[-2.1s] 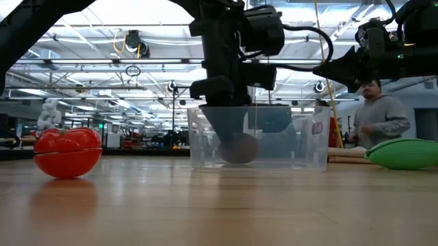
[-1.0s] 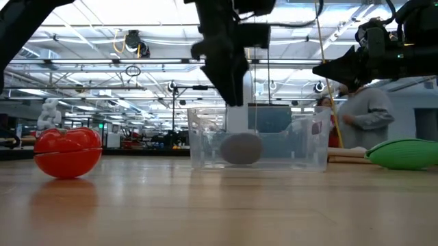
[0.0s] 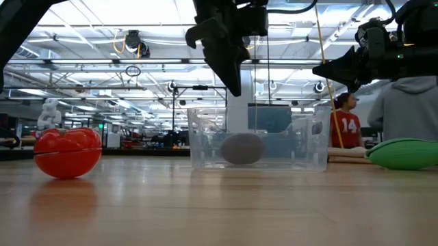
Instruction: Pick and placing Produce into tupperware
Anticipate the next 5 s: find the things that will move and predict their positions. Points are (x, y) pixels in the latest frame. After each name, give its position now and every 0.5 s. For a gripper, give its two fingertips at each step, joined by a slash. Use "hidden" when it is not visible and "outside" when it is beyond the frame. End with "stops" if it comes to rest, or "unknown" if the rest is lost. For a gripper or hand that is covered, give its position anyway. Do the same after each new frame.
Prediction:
robot's left gripper: (239, 94)/(239, 94) (233, 44)/(233, 44) (212, 3)/(212, 3) outside outside outside outside (136, 7)/(136, 7) (136, 47)/(136, 47) (131, 54)/(131, 54) (122, 69)/(122, 69)

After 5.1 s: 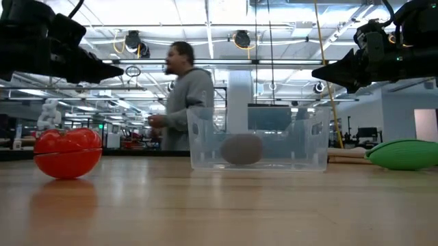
robot's right gripper: (315, 75)/(315, 75) (330, 60)/(330, 60) (325, 60)/(325, 60) (316, 46)/(316, 46) (321, 33)/(321, 33) (328, 44)/(328, 44) (338, 61)/(338, 61) (357, 67)/(357, 67) (379, 76)/(379, 76) (379, 78)/(379, 78) (382, 76)/(377, 81)

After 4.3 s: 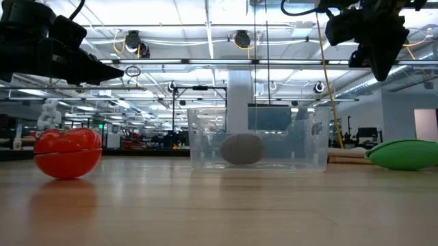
robot's right gripper: (379, 78)/(379, 78) (380, 77)/(378, 79) (383, 74)/(375, 82) (380, 93)/(371, 99) (373, 100)/(366, 106) (390, 115)/(381, 119) (395, 132)/(385, 134) (394, 135)/(385, 136) (397, 135)/(386, 136) (399, 148)/(390, 147) (403, 152)/(393, 151)

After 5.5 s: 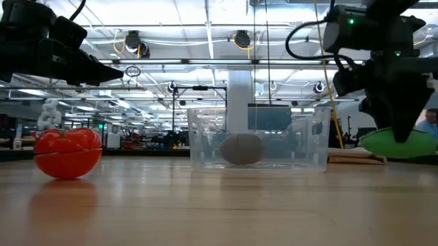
green toy corn: (398, 143) (383, 111) (371, 90) (363, 80) (357, 72) (338, 60) (301, 42) (263, 24) (248, 14) (246, 10) (246, 9)
robot's right gripper: (390, 138)/(382, 139) (379, 108)/(372, 112) (368, 84)/(361, 90) (364, 77)/(357, 83) (356, 64)/(350, 71) (354, 62)/(349, 70) (296, 46)/(291, 54) (256, 25)/(255, 33) outside/(247, 3) stops

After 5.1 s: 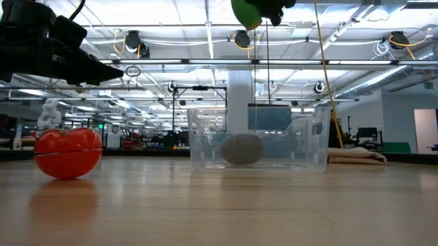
green toy corn: (246, 10) (249, 35) (259, 59) (275, 87) (276, 101) (277, 100) (277, 122) (278, 127) (279, 134) (281, 140) (283, 146)
robot's right gripper: outside/(247, 9) (248, 21)/(245, 32) (262, 55)/(260, 64) (277, 82)/(274, 89) (278, 97)/(276, 102) (279, 97)/(276, 102) (280, 116)/(277, 120) (282, 125)/(278, 128) (278, 125)/(274, 128) (275, 128)/(273, 130) (280, 142)/(278, 142)

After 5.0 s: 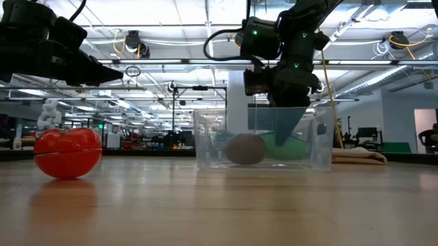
brown egg-shaped toy produce: (245, 149) (245, 149) (244, 149) (250, 149) (257, 149) stops
clear plastic container: (264, 139) (266, 139) (268, 139) (274, 139) (280, 139) stops
robot's right gripper: (280, 142)/(278, 142) (283, 143)/(280, 143) (281, 149)/(278, 149) (281, 150)/(278, 149) (287, 152)/(283, 151) (278, 131)/(276, 132) (279, 101)/(277, 106) (287, 103)/(286, 105) (290, 104)/(290, 104) (289, 77)/(289, 77) (303, 19)/(303, 19)

